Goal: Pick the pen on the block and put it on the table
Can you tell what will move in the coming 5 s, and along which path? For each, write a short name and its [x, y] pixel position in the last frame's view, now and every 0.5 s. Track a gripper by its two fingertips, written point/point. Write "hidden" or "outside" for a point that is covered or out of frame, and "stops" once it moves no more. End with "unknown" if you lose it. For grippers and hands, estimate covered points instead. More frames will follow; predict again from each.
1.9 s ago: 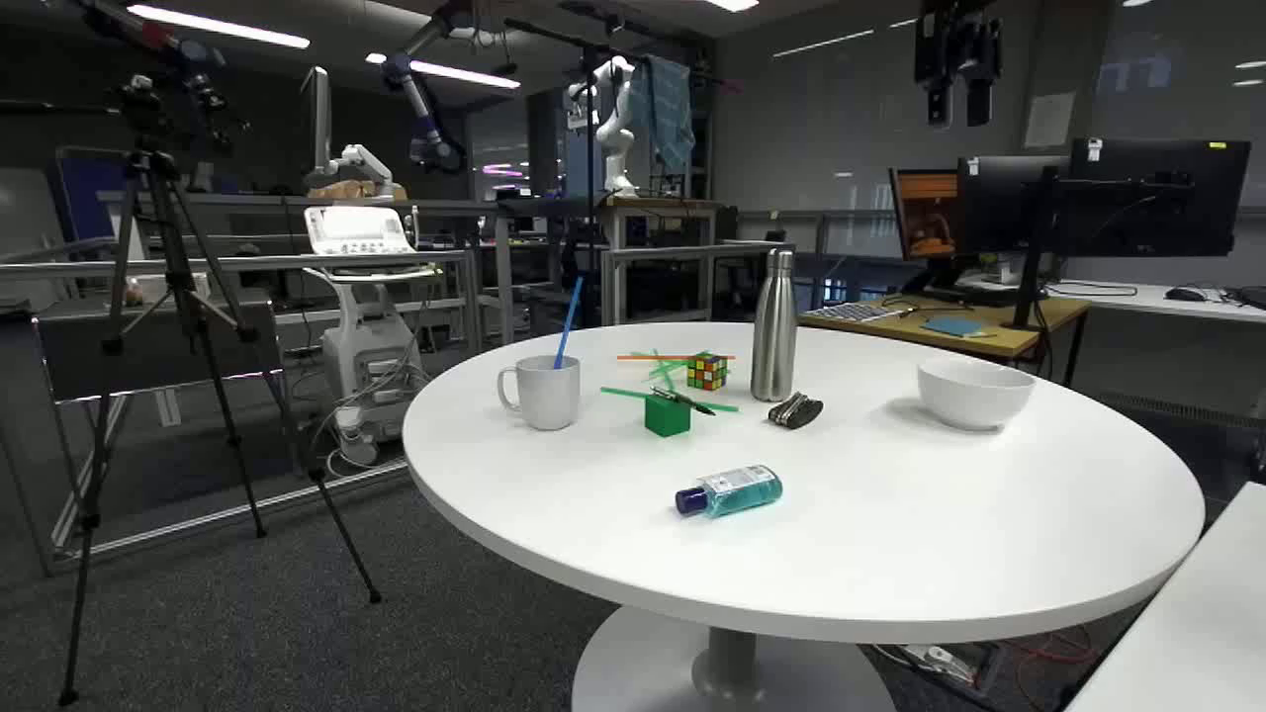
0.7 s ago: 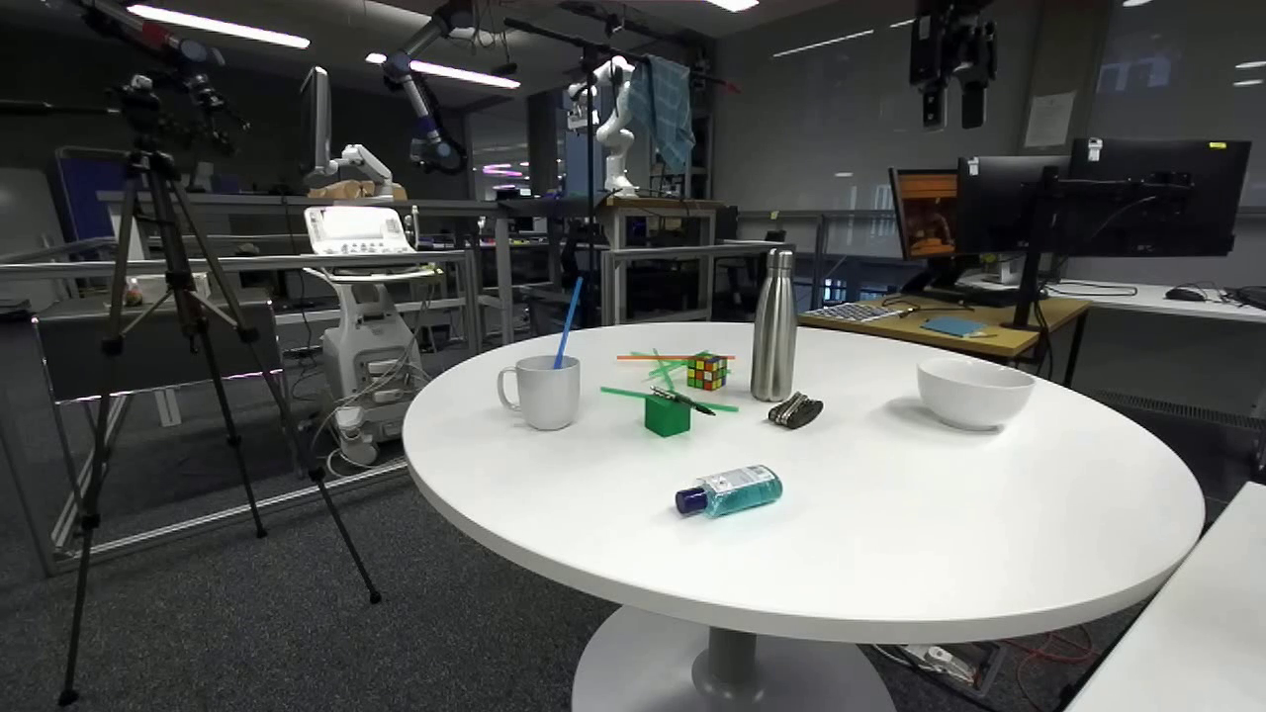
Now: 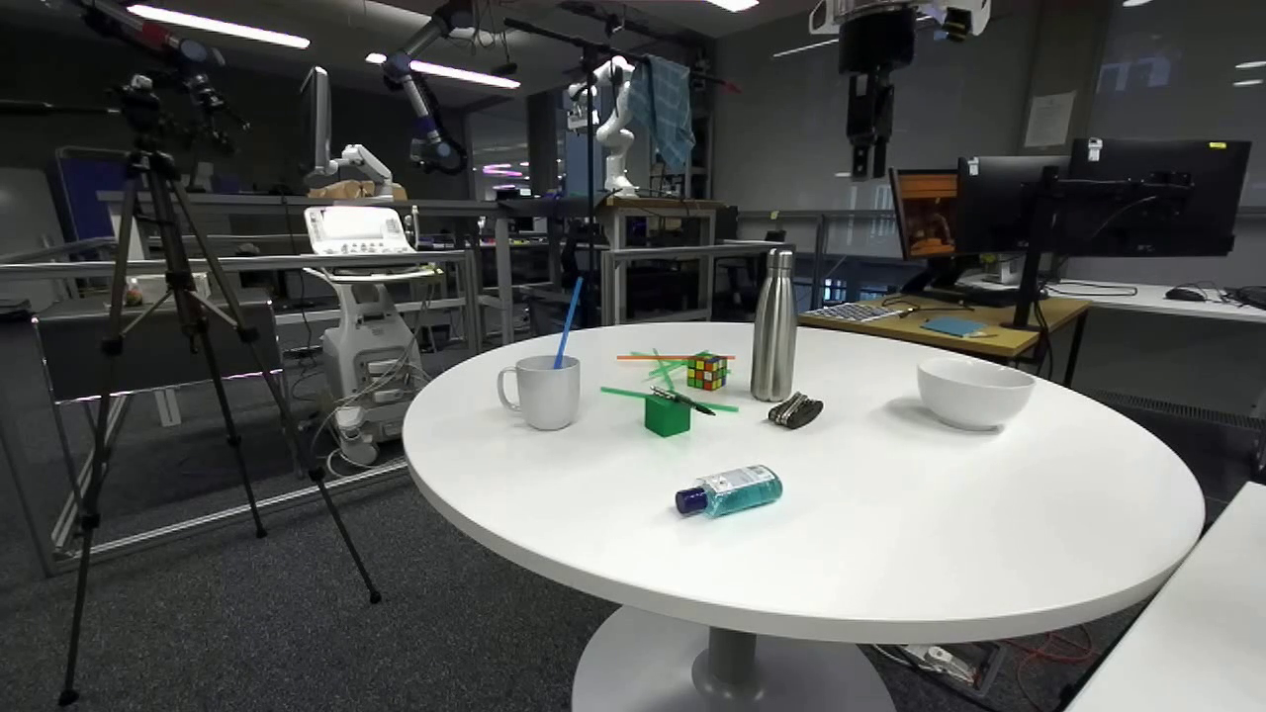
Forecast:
gripper: [873, 179]/[860, 184] [838, 198]/[818, 201] [778, 229]/[741, 232] [748, 275]/[703, 280] [732, 291]/[683, 297] [731, 301]/[679, 308] [750, 319]/[699, 329] [758, 340]/[707, 353] stops

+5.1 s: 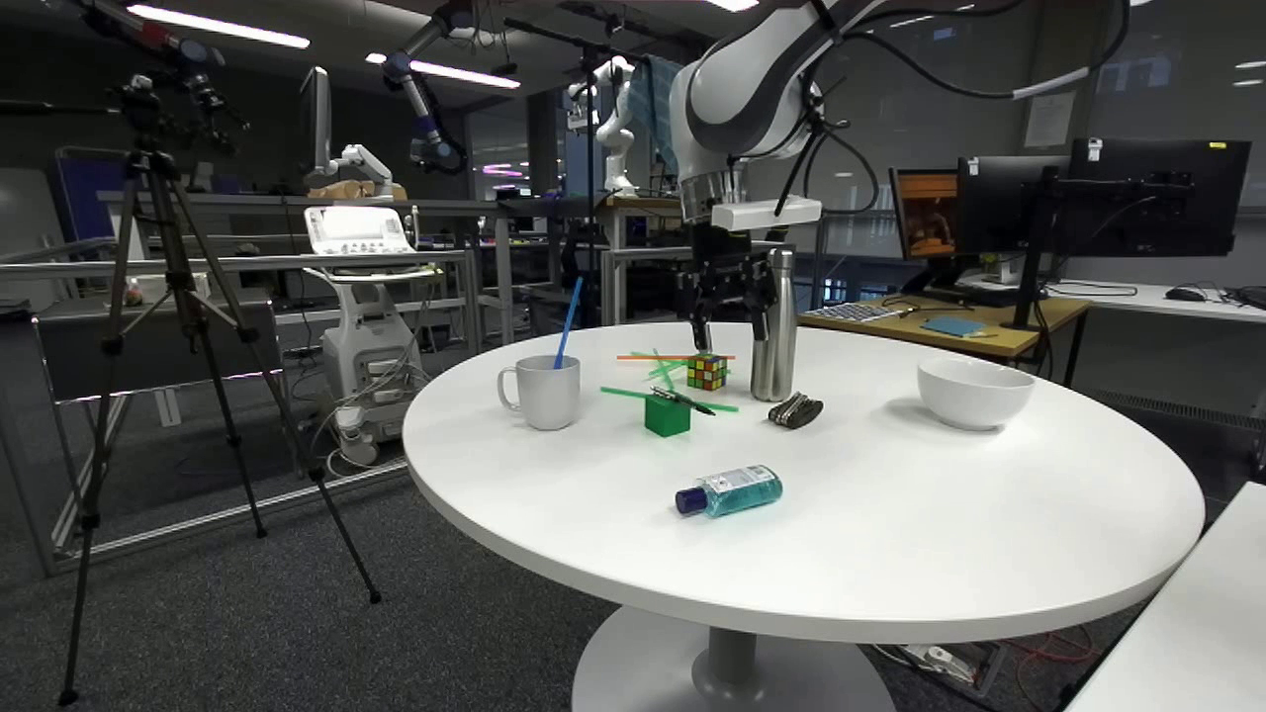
gripper: [758, 341]/[707, 354] [758, 342]/[708, 355] [756, 348]/[705, 362] [741, 369]/[691, 385] [730, 380]/[680, 396] [727, 381]/[677, 398] [726, 387]/[677, 404] [727, 396]/[679, 414] stops

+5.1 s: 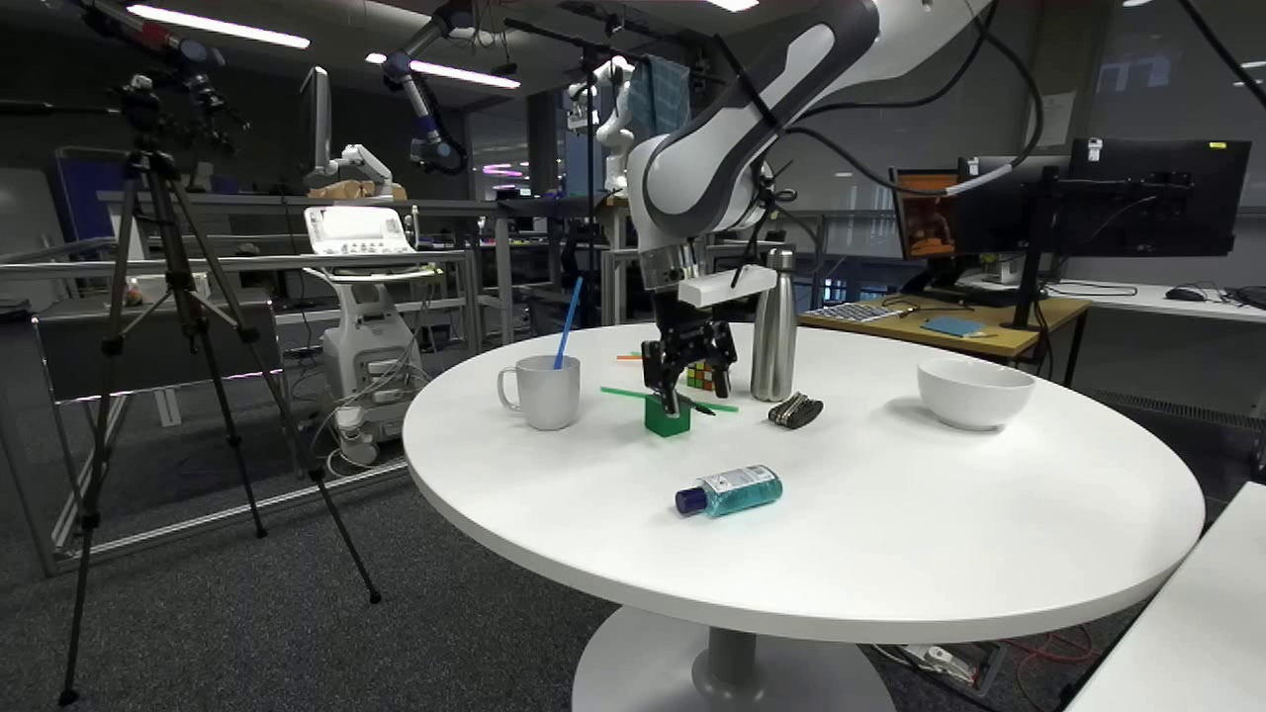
black pen: [684, 401] [684, 401] [684, 401] [684, 401] [683, 400] [681, 398] [673, 391] [659, 377] [644, 354] [638, 327] [653, 312]
gripper: [720, 398]/[675, 416] [718, 399]/[673, 417] [719, 400]/[674, 418] [712, 412]/[686, 423] [702, 419]/[697, 421] [703, 418]/[697, 420] [690, 407]/[686, 409] [679, 399]/[674, 401] [663, 370]/[658, 373] [653, 344]/[649, 346] [674, 328]/[669, 331]

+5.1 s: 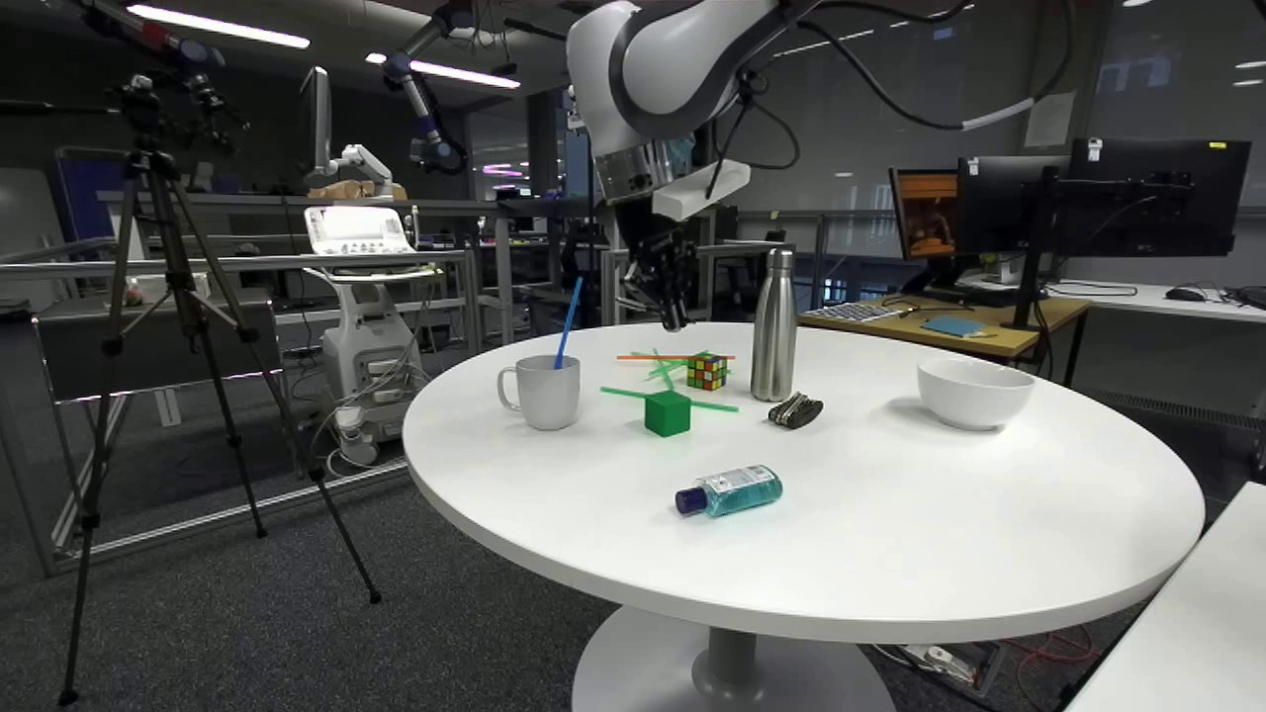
black pen: [655, 311] [684, 312] [692, 314] [679, 329] [661, 354] [650, 387] [640, 415] [639, 424] [639, 424] [639, 434] [641, 447]
gripper: [677, 327]/[673, 330] [711, 324]/[707, 328] [722, 324]/[718, 328] [713, 332]/[709, 336] [691, 363]/[688, 368] [675, 395]/[672, 400] [667, 424]/[664, 429] [666, 432]/[662, 438] [664, 430]/[661, 435] [666, 439]/[663, 444] [669, 434]/[660, 449]

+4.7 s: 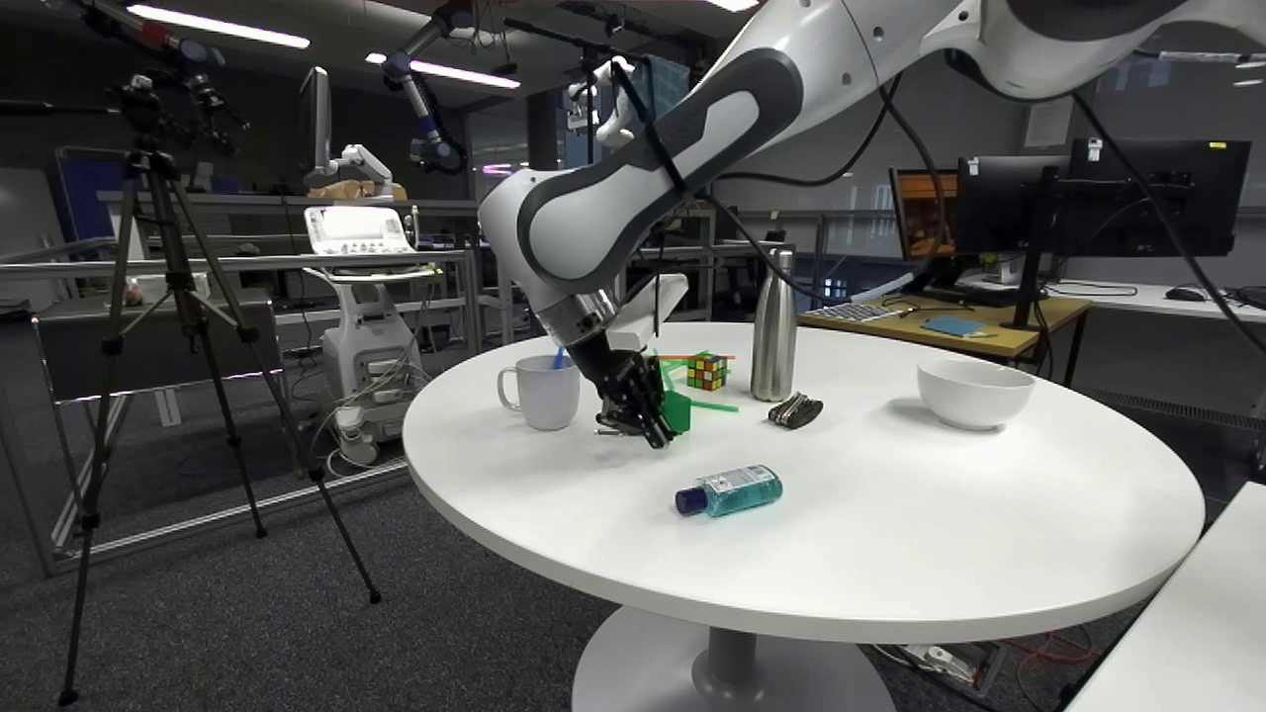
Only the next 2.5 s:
gripper: [666, 440]/[663, 445] [668, 432]/[658, 449] [669, 416]/[647, 452] [668, 405]/[640, 448] [660, 390]/[630, 431] [643, 346]/[611, 384]

